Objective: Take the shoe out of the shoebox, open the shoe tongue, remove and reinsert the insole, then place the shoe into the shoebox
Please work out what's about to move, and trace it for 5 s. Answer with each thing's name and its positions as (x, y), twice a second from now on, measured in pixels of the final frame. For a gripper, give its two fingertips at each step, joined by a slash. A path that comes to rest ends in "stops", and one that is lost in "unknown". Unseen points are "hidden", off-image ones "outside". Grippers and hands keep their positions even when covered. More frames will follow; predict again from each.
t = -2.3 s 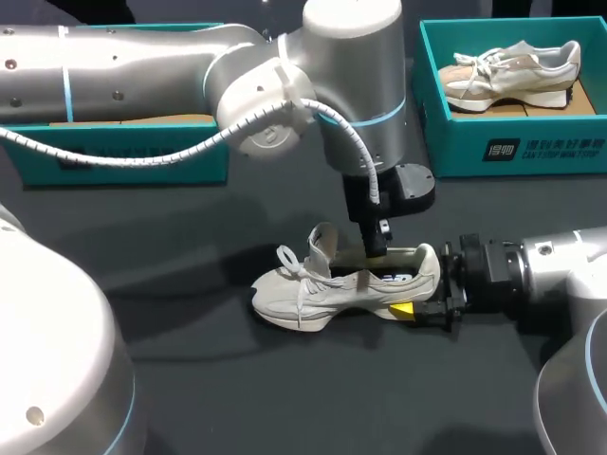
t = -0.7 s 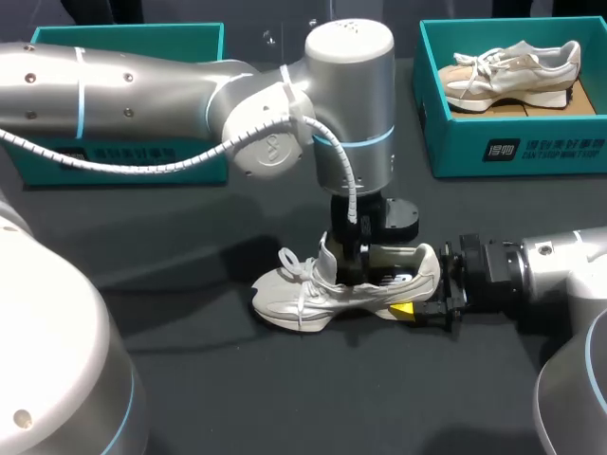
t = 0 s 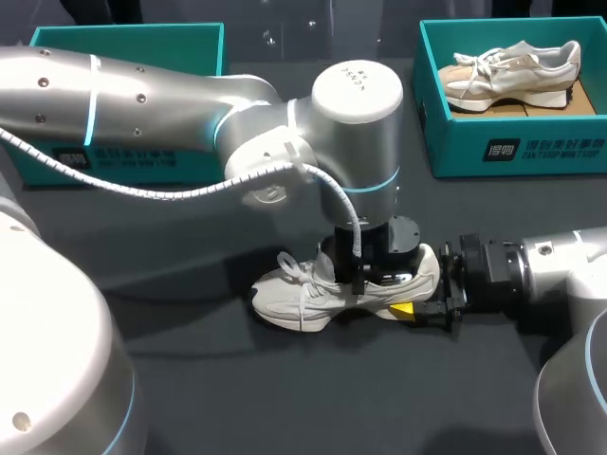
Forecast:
blue and black insole: (353, 288) (353, 288) (353, 288) (353, 288) (353, 288) (353, 287) (353, 286) (353, 278) (354, 273) (357, 272) (359, 272)
robot's left gripper: (361, 286)/(360, 301) (361, 291)/(361, 291) (362, 277)/(362, 277) (355, 278)/(355, 278) (358, 284)/(358, 290) (365, 287)/(365, 301) (360, 285)/(360, 289) (356, 272)/(356, 272) (356, 263)/(356, 263) (371, 256)/(371, 256) (389, 239)/(394, 258)

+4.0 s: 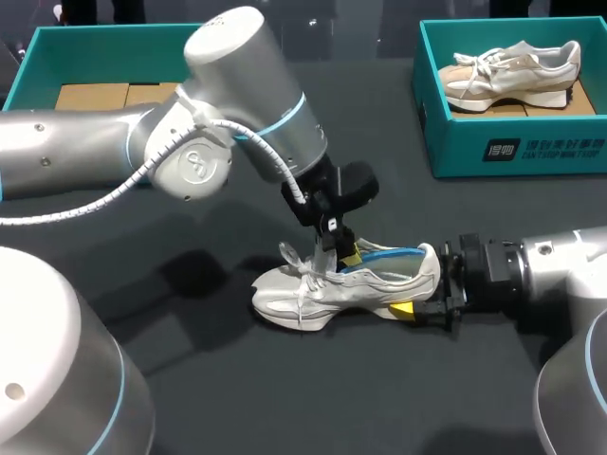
blue and black insole: (354, 273) (357, 272) (359, 272) (362, 271) (363, 272) (363, 271) (366, 267) (381, 256) (409, 240) (423, 223) (432, 207)
robot's left gripper: (356, 263)/(356, 263) (371, 256)/(371, 256) (389, 239)/(394, 258) (391, 244)/(400, 266) (394, 252)/(404, 274) (397, 254)/(403, 268) (397, 254)/(398, 257) (416, 245)/(418, 248) (440, 239)/(441, 242) (454, 216)/(455, 218) (467, 199)/(469, 201)

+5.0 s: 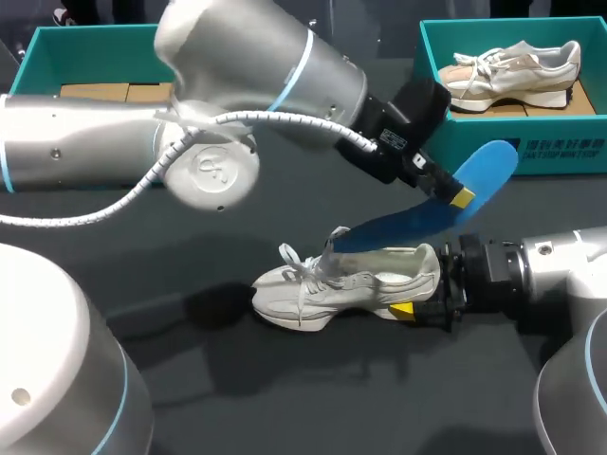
blue and black insole: (432, 207) (418, 205) (403, 204) (388, 203) (355, 201) (334, 204) (328, 206) stops
robot's left gripper: (467, 199)/(469, 201) (464, 172)/(466, 173) (440, 173)/(442, 174) (413, 168)/(414, 169) (377, 167)/(378, 168) (354, 168)/(354, 169) (349, 171)/(349, 171) stops
robot's right gripper: (391, 308)/(389, 270) (391, 308)/(389, 270) (391, 308)/(389, 270) (391, 308)/(389, 270) (391, 308)/(389, 270) (391, 308)/(389, 270) (392, 312)/(390, 270) (416, 312)/(413, 270) (442, 305)/(438, 265) (441, 293)/(439, 252) (434, 286)/(433, 244)

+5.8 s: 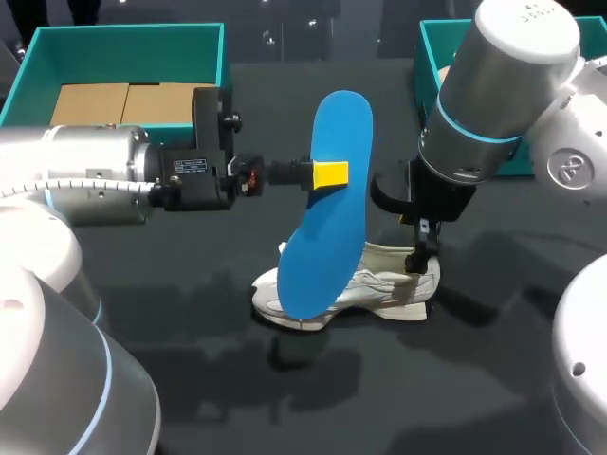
white sneaker: (346, 286) (346, 286) (346, 286) (346, 286) (344, 277) (344, 271) (346, 267) (347, 264) (345, 265) (343, 280) (343, 283)
robot's right gripper: (407, 274)/(405, 228) (382, 264)/(379, 220) (373, 272)/(370, 229) (369, 270)/(367, 244) (366, 262)/(366, 260) (370, 249)/(371, 247) (371, 255)/(373, 253) (370, 255)/(371, 253) (361, 261)/(363, 261) (358, 278)/(360, 278) (360, 291)/(362, 291)

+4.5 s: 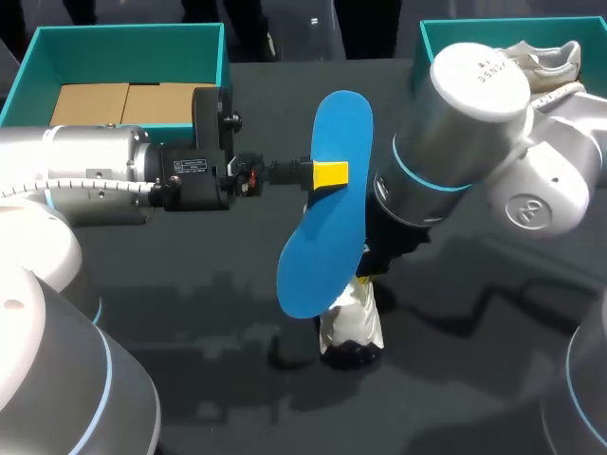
blue and black insole: (326, 207) (326, 207) (326, 207) (326, 200) (326, 190) (322, 175) (314, 157) (310, 156) (314, 152) (322, 163) (332, 178)
robot's left gripper: (348, 171)/(348, 172) (348, 171)/(348, 172) (348, 171)/(348, 172) (348, 171)/(348, 172) (348, 171)/(348, 172) (335, 156)/(336, 159) (330, 154)/(330, 159) (330, 158)/(330, 162) (334, 160)/(334, 164) (344, 180)/(344, 182) (351, 197)/(351, 199)
robot's right gripper: (358, 278)/(360, 278) (360, 291)/(362, 291) (354, 293)/(369, 292) (345, 277)/(390, 277) (355, 260)/(398, 263) (374, 244)/(407, 256) (380, 240)/(408, 255) (387, 200)/(405, 226) (388, 200)/(405, 226) (391, 167)/(402, 202) (385, 150)/(392, 185)

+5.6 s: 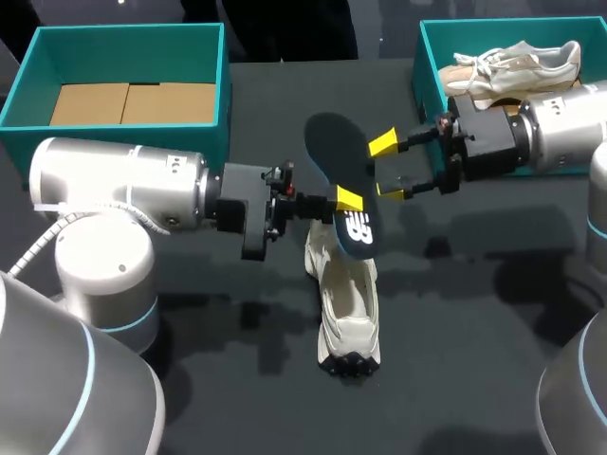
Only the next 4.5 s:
blue and black insole: (344, 184) (354, 179) (358, 181) (360, 182) (364, 186) (362, 192) (361, 197) stops
robot's left gripper: (361, 208)/(361, 210) (374, 202)/(373, 205) (381, 205)/(380, 207) (383, 206)/(382, 208) (357, 166)/(348, 200) (312, 140)/(291, 183) (299, 129)/(279, 175) (303, 79)/(268, 127) (322, 58)/(272, 97) (349, 50)/(289, 75)
robot's right gripper: (370, 152)/(377, 187) (360, 158)/(365, 184) (357, 164)/(359, 179) (356, 172)/(356, 174) (362, 180)/(362, 182) (357, 190)/(357, 192) stops

